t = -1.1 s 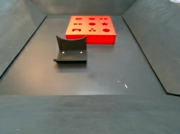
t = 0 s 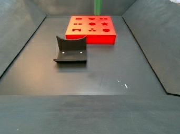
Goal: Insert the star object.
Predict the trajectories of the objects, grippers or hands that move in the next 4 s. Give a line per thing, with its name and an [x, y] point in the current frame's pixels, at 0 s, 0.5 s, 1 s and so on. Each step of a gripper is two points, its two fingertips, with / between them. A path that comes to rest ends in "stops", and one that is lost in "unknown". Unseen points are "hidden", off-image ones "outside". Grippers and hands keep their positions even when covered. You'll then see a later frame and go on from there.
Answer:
green star peg: [98, 7] [99, 9] [104, 10] [106, 11] [106, 12] [106, 12] [105, 13] [105, 14] [106, 16]
robot gripper: outside outside outside outside outside outside [101, 5]/[109, 5] [101, 7]/[110, 7] [101, 9]/[110, 10]

